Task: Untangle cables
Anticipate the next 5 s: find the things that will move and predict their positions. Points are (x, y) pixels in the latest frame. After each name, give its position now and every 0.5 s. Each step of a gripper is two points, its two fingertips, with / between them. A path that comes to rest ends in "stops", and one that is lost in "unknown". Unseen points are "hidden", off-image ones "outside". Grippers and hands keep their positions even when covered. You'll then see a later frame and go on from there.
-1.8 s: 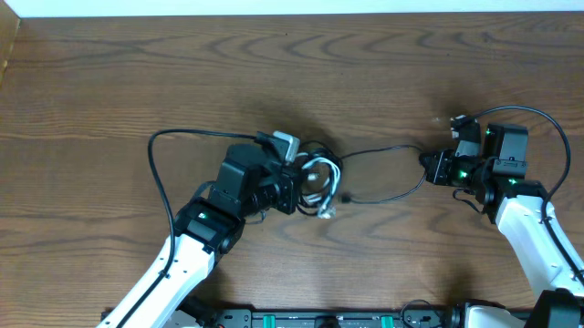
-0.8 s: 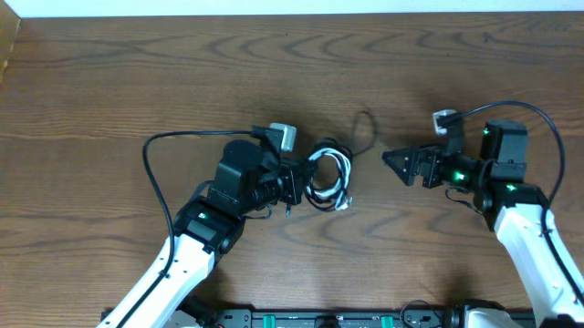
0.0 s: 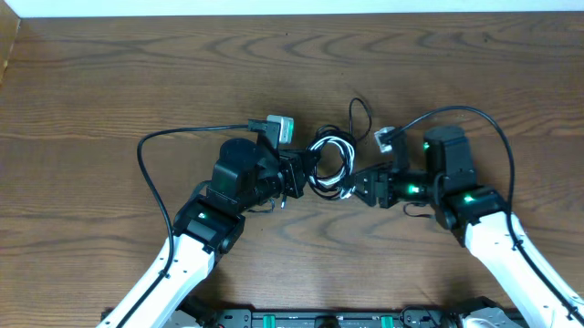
black cable: (331, 159) (327, 159) (288, 154) (296, 153) (306, 156) (308, 156) (312, 155) (325, 155) (326, 152) (330, 153) (326, 169)
white cable: (334, 164) (329, 167) (294, 160) (304, 158) (314, 159) (315, 159) (318, 159) (329, 157) (325, 147) (319, 146) (332, 177)
robot's left gripper: (318, 154)/(319, 154) (317, 155)/(319, 155) (272, 156)/(274, 155) (284, 153)/(285, 153) (293, 154)/(294, 153) (295, 155)/(297, 155) (304, 153)/(305, 152) (324, 140)/(325, 140) (309, 125)/(310, 125) (256, 111)/(257, 111) (228, 132)/(229, 131)
robot's right gripper: (341, 181)/(352, 177) (345, 177)/(345, 177) (355, 174)/(355, 174) (358, 176)/(362, 175) (339, 183)/(344, 183) (327, 182)/(330, 183) (330, 183)/(330, 183) (353, 187)/(353, 187) (395, 192)/(395, 192) (439, 183)/(439, 183) (443, 178)/(447, 181)

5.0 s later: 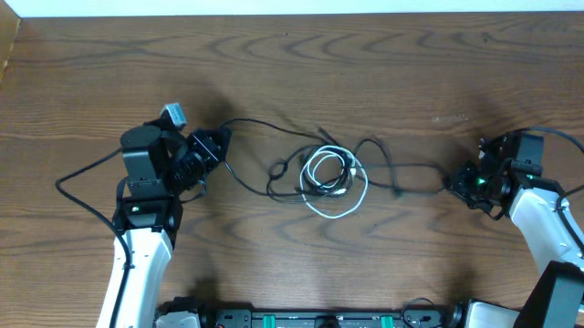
black cable: (326, 169) (338, 174) (338, 175) (338, 175) (338, 175) (342, 176) (345, 177) (350, 179) (355, 182) (363, 182) (361, 179)
robot's left gripper: (228, 132)/(229, 131) (270, 155)/(278, 152) (282, 176)/(303, 170) (282, 179)/(302, 172) (282, 179)/(303, 172) (281, 180)/(304, 172) (277, 181)/(307, 171) (280, 185)/(310, 174) (284, 178)/(313, 170) stops
robot's right gripper: (443, 178)/(447, 181) (426, 170)/(436, 176) (369, 166)/(383, 157) (355, 170)/(368, 159) (358, 174)/(366, 168) (353, 161)/(353, 161) (395, 138)/(395, 138) (439, 152)/(450, 153) (397, 165)/(421, 167) (355, 176)/(370, 185) (348, 175)/(348, 175)

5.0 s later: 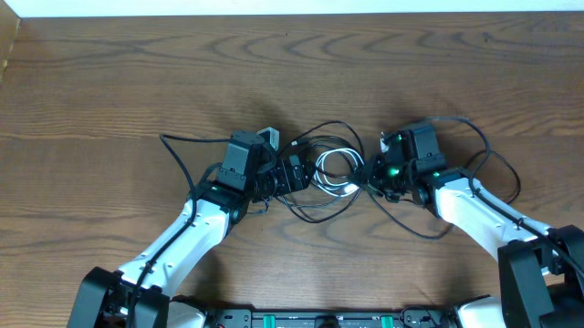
black cable: (361, 179) (342, 168) (355, 160) (368, 148) (377, 131) (386, 135) (403, 129) (409, 134) (411, 142) (426, 154) (407, 173)
white cable: (339, 173) (344, 165) (371, 151) (388, 154) (381, 151) (368, 158) (381, 150) (384, 155) (382, 163) (394, 174) (400, 179)
robot's left gripper: (284, 176)/(314, 169) (272, 164)/(302, 156) (248, 145)/(278, 139) (250, 160)/(280, 153) (251, 161)/(281, 154) (251, 162)/(281, 155) (248, 161)/(279, 153) (248, 161)/(279, 153) (249, 161)/(279, 153) (295, 146)/(323, 163) (288, 164)/(327, 177)
robot's right gripper: (348, 175)/(348, 175) (353, 149)/(353, 149) (385, 111)/(385, 111) (367, 27)/(367, 27) outside outside outside outside outside outside outside

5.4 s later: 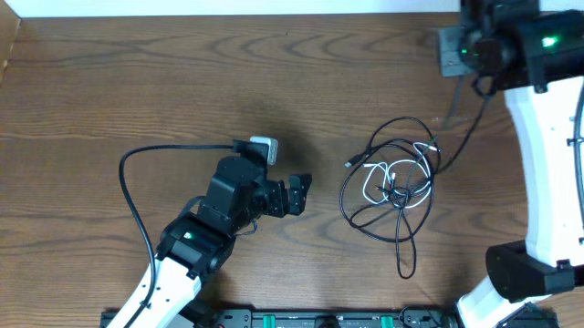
black cable: (401, 179) (399, 180) (397, 182) (394, 181) (393, 180) (391, 180) (374, 180) (340, 167) (318, 160) (294, 160) (288, 171)
white cable: (401, 178) (401, 178) (401, 178) (401, 178) (401, 178) (401, 178) (390, 177) (372, 170) (352, 164) (321, 177) (317, 184)
robot's left gripper: (268, 170)/(310, 178) (268, 174)/(310, 180) (289, 170)/(326, 185) (331, 166)/(359, 200) (374, 168)/(400, 203) (391, 196)/(399, 203) (345, 174)/(346, 174) (277, 114)/(279, 114) (246, 84)/(247, 84) (174, 33)/(176, 33) (193, 60)/(194, 59)
robot's right gripper: (462, 48)/(462, 48) (474, 82)/(474, 82) (414, 63)/(414, 63) (381, 59)/(381, 59) (374, 65)/(374, 65) (375, 65)/(375, 65) (406, 66)/(407, 66) (390, 82)/(437, 82) (347, 149)/(386, 145) (356, 166)/(396, 164) (355, 168)/(394, 167)

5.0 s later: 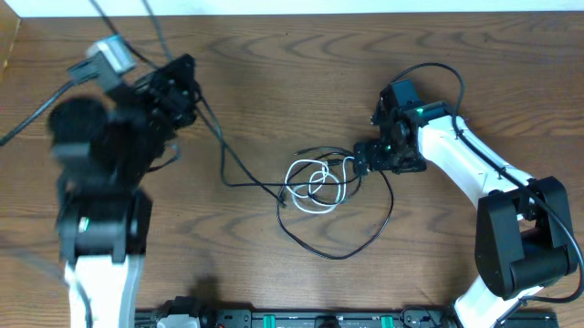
black cable: (288, 171) (298, 173) (297, 172) (289, 165) (291, 163) (311, 169) (323, 168) (328, 168) stops
white cable: (317, 184) (318, 183) (314, 183) (342, 180) (388, 177) (408, 178) (402, 175) (400, 174) (400, 174) (393, 171) (384, 169)
robot's left gripper: (193, 60)/(194, 59) (227, 66)/(228, 65) (223, 65)/(224, 64) (207, 64)/(207, 63) (151, 71)/(152, 70) (153, 91)/(154, 90) (264, 97)/(265, 98) (281, 99)/(283, 100) stops
robot's right gripper: (355, 168)/(394, 167) (363, 150)/(394, 150) (327, 188)/(327, 188) (356, 181)/(356, 181) (416, 169)/(416, 169) (451, 173)/(452, 173) (433, 145)/(447, 150) (357, 165)/(371, 176) (352, 164)/(356, 169) (352, 155)/(352, 155) (387, 143)/(387, 143)

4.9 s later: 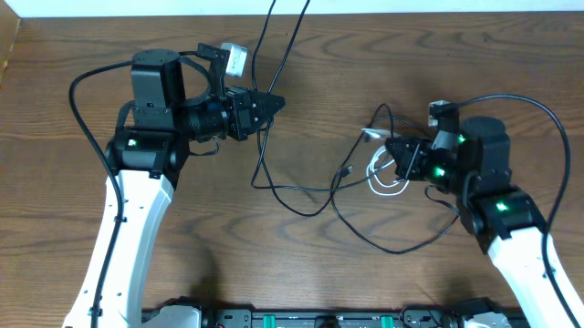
black cable: (330, 169) (326, 169) (321, 166) (315, 169) (303, 173) (294, 174) (292, 173) (291, 171) stops
white cable: (386, 168) (377, 174) (370, 179) (370, 175) stops
robot's left gripper: (282, 99)/(283, 100) (278, 90)/(279, 90) (275, 89)/(276, 89) (265, 84)/(267, 84) (257, 83)/(258, 83) (257, 86)/(258, 86) (257, 87)/(258, 87) (257, 91)/(258, 91) (257, 92)/(258, 92) (257, 92)/(258, 92) (262, 96)/(263, 95)
robot's right gripper: (387, 142)/(387, 142) (354, 185)/(354, 185) (383, 139)/(383, 139) (342, 153)/(342, 153) (310, 183)/(312, 181) (286, 196)/(289, 188) (272, 218)/(274, 204) (269, 197)/(272, 190) (265, 192)/(272, 183) (260, 191)/(264, 186) (265, 180)/(265, 180)

